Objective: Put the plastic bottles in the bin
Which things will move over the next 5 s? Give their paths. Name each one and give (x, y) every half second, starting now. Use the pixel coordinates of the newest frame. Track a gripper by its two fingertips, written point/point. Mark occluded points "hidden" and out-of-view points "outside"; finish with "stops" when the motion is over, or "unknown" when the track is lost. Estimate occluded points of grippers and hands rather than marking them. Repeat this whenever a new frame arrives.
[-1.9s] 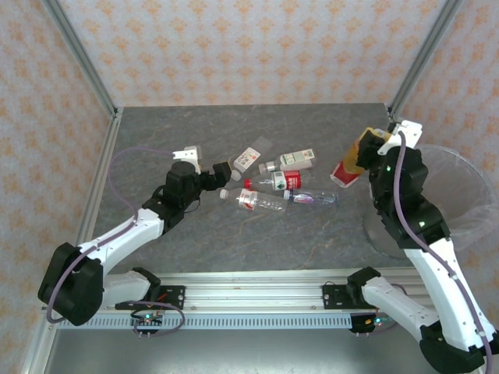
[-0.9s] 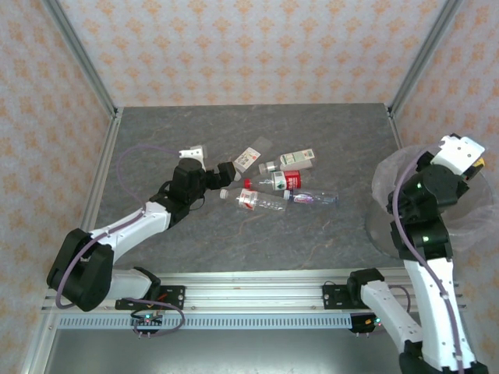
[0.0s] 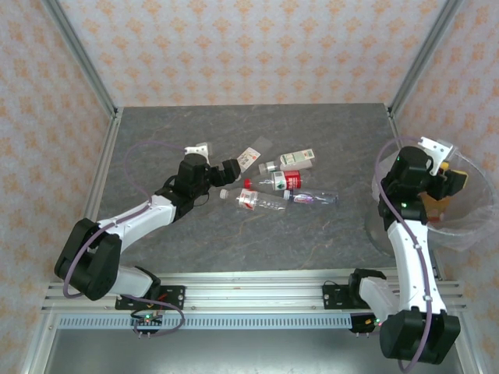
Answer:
robot's left gripper: (212, 168)/(235, 163) (212, 167)/(236, 162) (213, 167)/(236, 162) (213, 170)/(236, 165) (215, 172)/(238, 166) (210, 182)/(234, 174) (205, 186)/(230, 177) stops
robot's right gripper: (448, 167)/(464, 175) (436, 172)/(463, 186) (428, 168)/(461, 186) (409, 147)/(445, 165) (363, 140)/(398, 148) (308, 157)/(338, 148) (295, 194)/(318, 178) (301, 203)/(318, 183) (306, 210)/(322, 190) (306, 214)/(315, 203) (304, 217)/(313, 203)

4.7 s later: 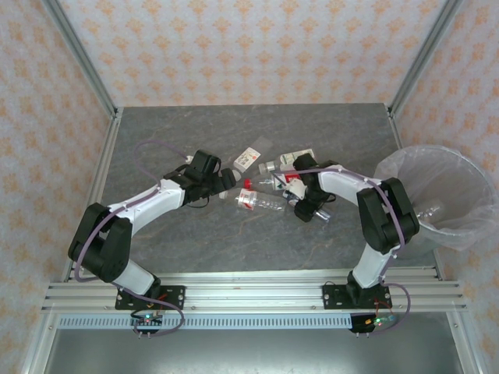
blue-tinted bottle with purple label: (308, 207) (311, 208) (315, 210) (319, 210) (321, 206) hidden (324, 173) (340, 154) (381, 152) (407, 157) (424, 166)
robot's right gripper: (305, 216)/(314, 204) (304, 216)/(312, 204) (309, 216)/(316, 207) (313, 214)/(320, 205) (311, 204)/(319, 196) (309, 189)/(319, 182) (310, 169)/(321, 164) (324, 145)/(337, 143) (361, 135)/(375, 136) (410, 142)/(424, 147) (434, 161)/(448, 167)

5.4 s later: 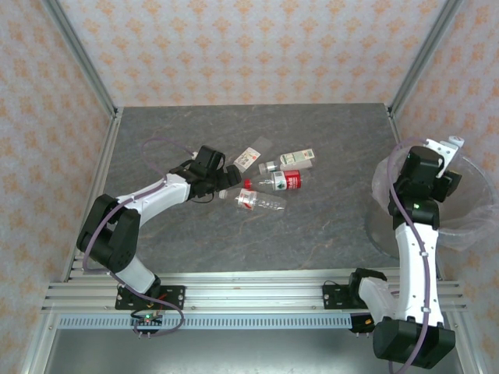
blue-tinted bottle with purple label: (437, 174) (445, 198) stops
clear bottle with white cap and red-white label: (253, 199) (253, 199) (253, 199) (253, 199) (253, 199) (252, 207) (246, 216) (248, 214) (246, 210) (249, 196) (249, 192)
robot's left gripper: (211, 186)/(235, 177) (211, 187)/(235, 177) (211, 187)/(236, 178) (219, 192)/(242, 180) (227, 200)/(247, 184) (225, 208)/(241, 193) (225, 199)/(233, 192) (229, 190)/(235, 185) (229, 185)/(235, 181) (238, 163)/(245, 159) (243, 153)/(249, 151)
robot's right gripper: (439, 168)/(454, 175) (431, 170)/(466, 185) (414, 165)/(452, 177) (368, 150)/(406, 154) (306, 161)/(337, 148) (282, 177)/(308, 161) (280, 181)/(306, 167) (278, 181)/(303, 167) (268, 187)/(292, 178) (260, 182)/(281, 182) (238, 181)/(256, 177)

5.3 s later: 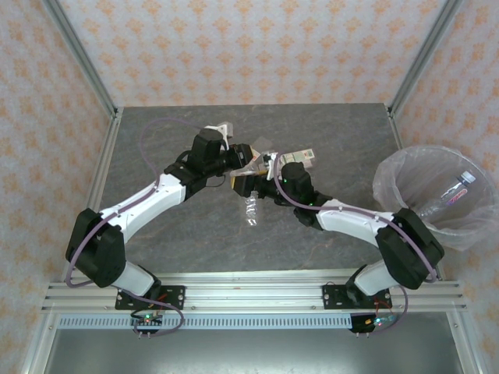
clear bottle with white cap and red-white label: (249, 189) (251, 188) (253, 188) (256, 187) (260, 183) (279, 171) (324, 161) (381, 154) (429, 152) (441, 166) (438, 179)
robot's left gripper: (244, 152)/(251, 151) (247, 151)/(253, 149) (240, 150)/(260, 145) (225, 141)/(248, 135) (201, 144)/(225, 135) (180, 162)/(205, 151) (184, 168)/(209, 157) (190, 169)/(215, 160) (194, 170)/(218, 160) (196, 168)/(220, 158) (197, 168)/(221, 158)
robot's right gripper: (233, 179)/(249, 175) (238, 181)/(249, 178) (239, 183)/(249, 180) (243, 183)/(253, 180) (248, 180)/(258, 177) (264, 170)/(276, 166) (313, 140)/(328, 139) (383, 129)/(402, 133) (424, 135)/(442, 141) (438, 151)/(457, 162) (431, 158)/(464, 180)

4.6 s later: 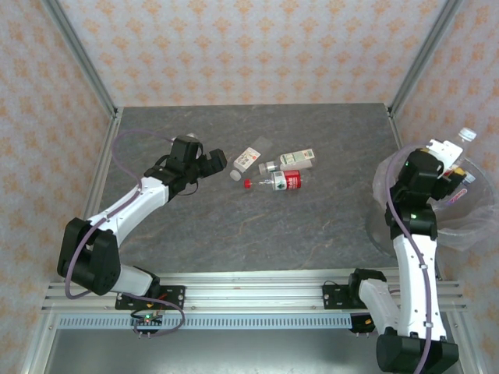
blue-tinted bottle with purple label: (444, 197) (440, 207) (436, 218) (433, 226) stops
clear bottle with white cap and red-white label: (443, 168) (437, 181) (431, 194) (426, 204) stops
clear bottle with red cap and red label: (278, 181) (278, 181) (278, 181) (278, 181) (278, 181) (278, 181) (278, 181) (278, 188) (275, 193) stops
robot's left gripper: (196, 168)/(220, 158) (197, 168)/(222, 159) (199, 169)/(223, 160) (199, 170)/(223, 160) (199, 171)/(223, 160) (194, 175)/(218, 165) (189, 174)/(214, 163) stops
robot's right gripper: (433, 155)/(457, 170) (432, 157)/(465, 180) (415, 149)/(449, 169) (370, 136)/(403, 147) (305, 148)/(335, 140) (281, 174)/(301, 158) (272, 183)/(287, 164) (272, 198)/(284, 179) (265, 207)/(277, 187) (263, 207)/(273, 190) (264, 203)/(272, 190)

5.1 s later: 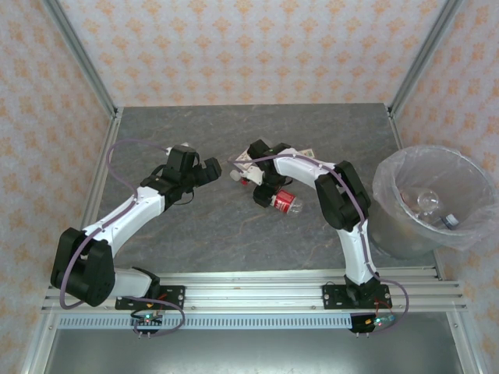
clear bottle with red cap and red label: (273, 196) (277, 197) (283, 195) (286, 185) (288, 175) (291, 160) (325, 145) (370, 145) (414, 146) (439, 146) hidden
robot's left gripper: (190, 177)/(214, 167) (195, 175)/(219, 165) (201, 170)/(224, 162) (201, 170)/(224, 161) (205, 170)/(227, 161) (233, 182)/(254, 174) (244, 179)/(265, 173) (245, 177)/(267, 175) (245, 178)/(267, 175) (245, 178)/(267, 176) (246, 173)/(269, 171)
robot's right gripper: (264, 203)/(272, 190) (268, 203)/(275, 192) (272, 198)/(280, 188) (276, 190)/(285, 181) (274, 174)/(284, 166) (278, 160)/(290, 155) (315, 132)/(330, 131) (364, 134)/(381, 136) (400, 130)/(418, 134) (437, 136)/(456, 143) (476, 163)/(497, 174)

